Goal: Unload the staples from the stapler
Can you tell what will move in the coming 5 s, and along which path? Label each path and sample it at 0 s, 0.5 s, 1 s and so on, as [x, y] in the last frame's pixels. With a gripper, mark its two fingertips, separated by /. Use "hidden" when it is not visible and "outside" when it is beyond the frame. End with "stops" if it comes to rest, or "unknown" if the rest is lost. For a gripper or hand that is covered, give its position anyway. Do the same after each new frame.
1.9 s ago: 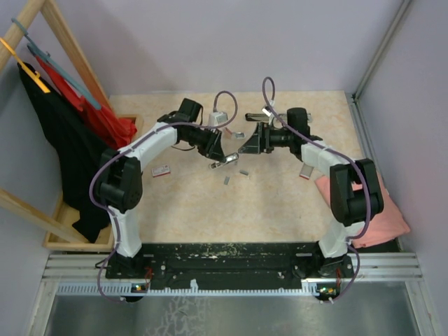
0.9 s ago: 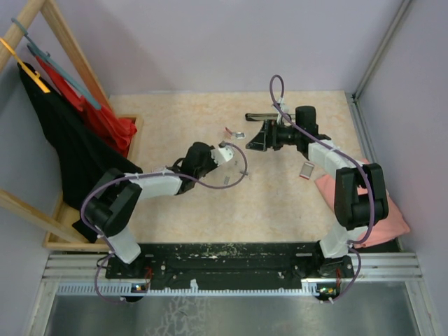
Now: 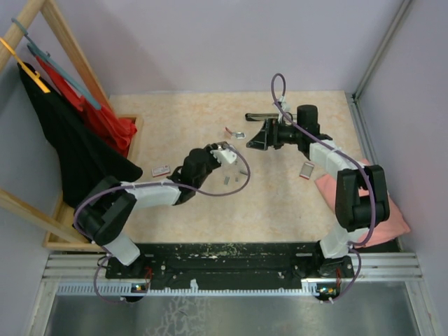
small grey metal stapler: [217, 146] [212, 152] [212, 163] [213, 175] [213, 181] [215, 183] [216, 185] [217, 183] [219, 181] stops
robot's left gripper: [209, 145]/[213, 149] [204, 141]/[208, 145] [209, 163]/[212, 165] [213, 173]/[215, 175] [218, 179]/[219, 181] [218, 180]/[219, 182] [214, 166]/[219, 178] [212, 163]/[216, 183] [209, 163]/[213, 183] [212, 175]/[213, 181] [211, 175]/[212, 180]
robot's right gripper: [247, 144]/[257, 142] [248, 148]/[257, 139] [239, 167]/[242, 143] [233, 181]/[228, 157] [228, 187]/[223, 168] [226, 183]/[225, 176] [227, 187]/[226, 181] [223, 185]/[222, 179] [226, 183]/[226, 176] stops

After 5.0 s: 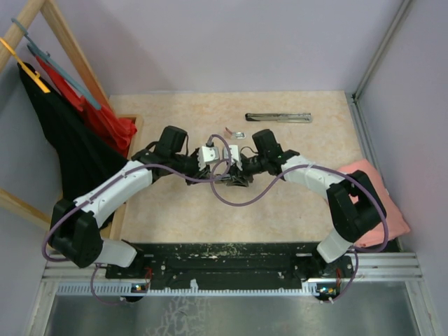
small grey metal stapler: [218, 178] [206, 170] [197, 159] [196, 154] stops
robot's left gripper: [211, 175]/[211, 179] [204, 169]/[205, 174] [193, 157]/[194, 161] [189, 150]/[189, 155] [190, 151]/[190, 156] [189, 149]/[189, 155] [187, 137]/[189, 156] [182, 127]/[188, 149] [162, 134]/[178, 153] [148, 142]/[170, 157] [152, 144]/[172, 159]
robot's right gripper: [227, 184]/[226, 174] [233, 180]/[234, 162] [249, 168]/[252, 151] [255, 165]/[259, 148] [255, 165]/[259, 148] [255, 165]/[259, 148] [255, 165]/[259, 148] [260, 159]/[269, 141] [284, 140]/[304, 131] [299, 150]/[320, 150] [298, 160]/[319, 161]

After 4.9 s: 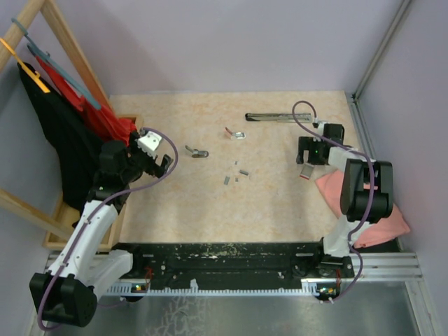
small staple box tray: [307, 171] [306, 171] [305, 171] [303, 173] [302, 174] [302, 174] [301, 174] [300, 174] [296, 176] stops
robot's right gripper: [298, 160]/[319, 161] [297, 163]/[318, 163] [290, 166]/[311, 165] [272, 170]/[291, 166] [276, 165]/[296, 158] [293, 170]/[314, 167] [292, 176]/[314, 174] [291, 179]/[312, 177] [286, 176]/[306, 173] [283, 177]/[303, 174] [283, 179]/[303, 176]

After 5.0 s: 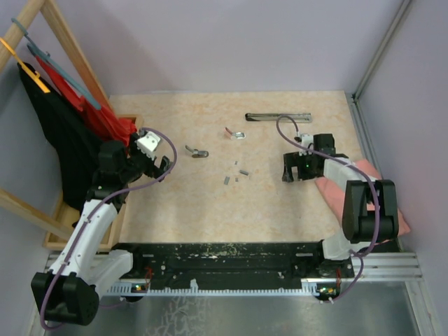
grey staple strip: [244, 172] [244, 172] [244, 172] [244, 173] [244, 174] [245, 175] [245, 176] [246, 176] [246, 176] [245, 178] [242, 191]
robot's right gripper: [283, 179]/[303, 175] [265, 153]/[282, 138] [244, 167]/[253, 153] [241, 169]/[249, 154] [241, 169]/[249, 155] [241, 169]/[250, 155] [244, 170]/[252, 157] [245, 169]/[253, 155] [242, 156]/[246, 142] [243, 170]/[244, 158] [243, 171]/[245, 159]

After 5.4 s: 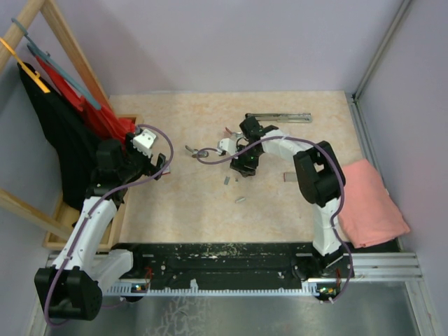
grey staple strip: [227, 181] [227, 181] [227, 180] [227, 180] [227, 180] [228, 177] [233, 173] stops
robot's right gripper: [244, 176]/[244, 165] [245, 181]/[244, 167] [230, 184]/[229, 166] [220, 186]/[225, 165] [224, 185]/[230, 164] [226, 180]/[233, 159] [233, 177]/[240, 156] [237, 176]/[245, 156] [233, 165]/[245, 153] [235, 164]/[243, 158] [234, 167]/[242, 161]

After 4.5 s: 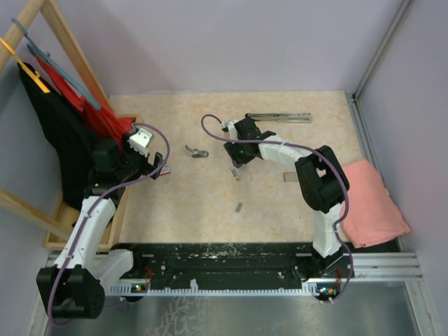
robot's right gripper: [235, 164]/[243, 159] [234, 167]/[242, 161] [234, 169]/[241, 164] [233, 170]/[240, 164] [232, 171]/[240, 165] [231, 172]/[238, 167] [230, 173]/[237, 167] [229, 173]/[237, 168] [231, 173]/[236, 169] [230, 173]/[236, 169] [231, 171]/[231, 171]

